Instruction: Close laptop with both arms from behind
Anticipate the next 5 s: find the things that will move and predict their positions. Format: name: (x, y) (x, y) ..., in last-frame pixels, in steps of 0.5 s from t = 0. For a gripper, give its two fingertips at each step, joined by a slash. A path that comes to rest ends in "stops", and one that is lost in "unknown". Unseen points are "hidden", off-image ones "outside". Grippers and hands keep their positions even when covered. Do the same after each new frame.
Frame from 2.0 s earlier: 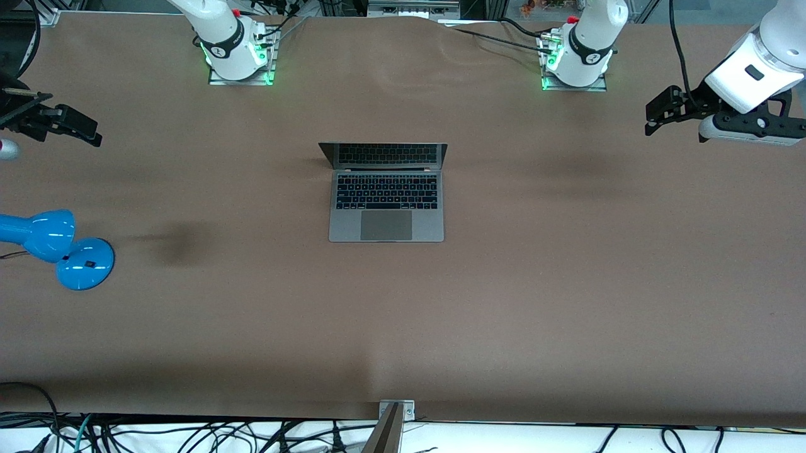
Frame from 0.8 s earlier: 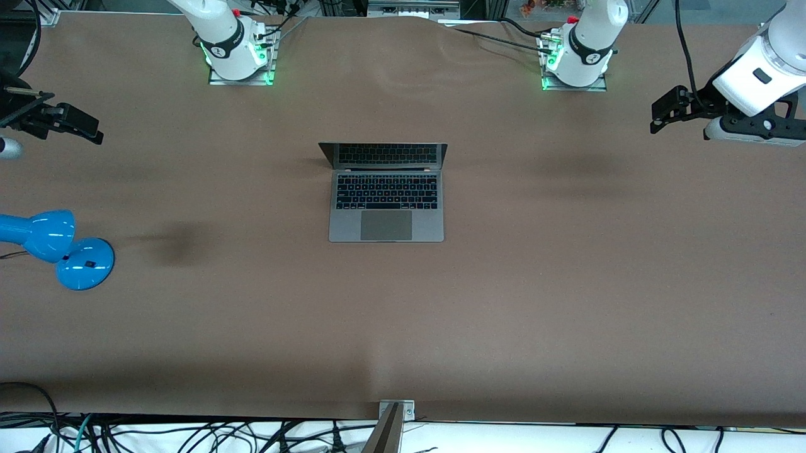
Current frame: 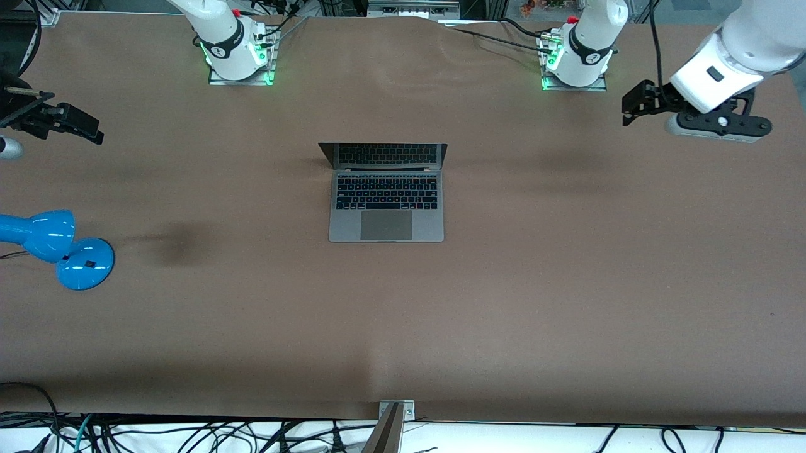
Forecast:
robot's left gripper: (626, 122)/(676, 128) (579, 116)/(628, 119) (521, 107)/(567, 106) (456, 90)/(499, 86) (438, 78)/(464, 76) (449, 86)/(450, 86) (438, 94)/(439, 94) (428, 108)/(429, 108) (424, 117)/(424, 117) (422, 125)/(422, 125) (423, 139)/(423, 139)
robot's right gripper: (49, 135)/(99, 140) (49, 135)/(99, 140) (49, 135)/(100, 140) (50, 135)/(100, 140) (73, 131)/(122, 132) (143, 115)/(189, 108) (219, 107)/(263, 102) (283, 109)/(323, 108) (318, 107)/(337, 105) (337, 131)/(338, 131) (342, 151)/(343, 151)

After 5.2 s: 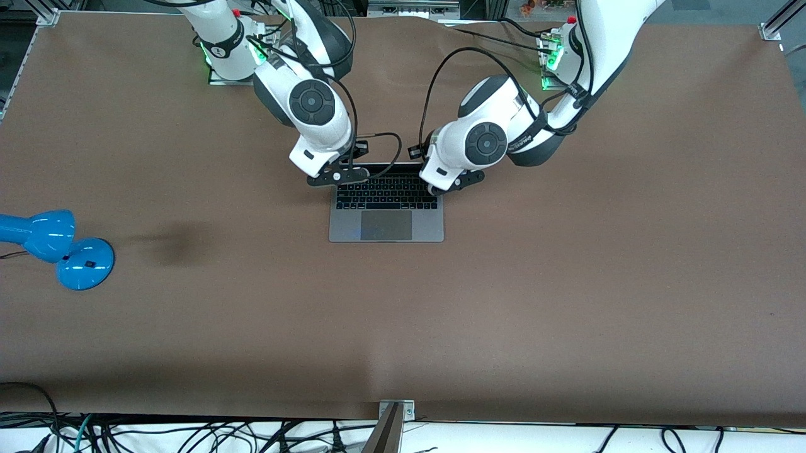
robot's left gripper: (423, 146)/(424, 146) (423, 164)/(424, 164) (425, 182)/(425, 182) (425, 197)/(426, 196) (425, 207)/(426, 206) (426, 210)/(426, 210) (423, 219)/(437, 213) (460, 193)/(497, 185) (537, 167)/(581, 164) (630, 138)/(677, 138) (641, 111)/(690, 112)
robot's right gripper: (344, 160)/(344, 160) (342, 180)/(343, 180) (342, 200)/(342, 200) (342, 217)/(343, 217) (345, 224)/(345, 224) (345, 225)/(345, 224) (331, 234)/(347, 231) (295, 238)/(330, 237) (247, 234)/(285, 232) (184, 237)/(227, 232) (109, 226)/(156, 223)

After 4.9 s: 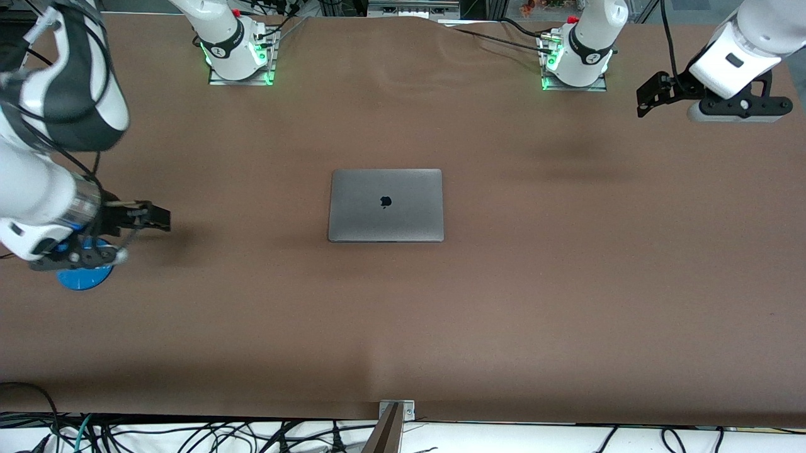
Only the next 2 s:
robot's right gripper: (122, 232)/(167, 227) (56, 180)/(111, 179) (44, 138)/(98, 144) (66, 153)/(117, 158) (66, 153)/(117, 159)

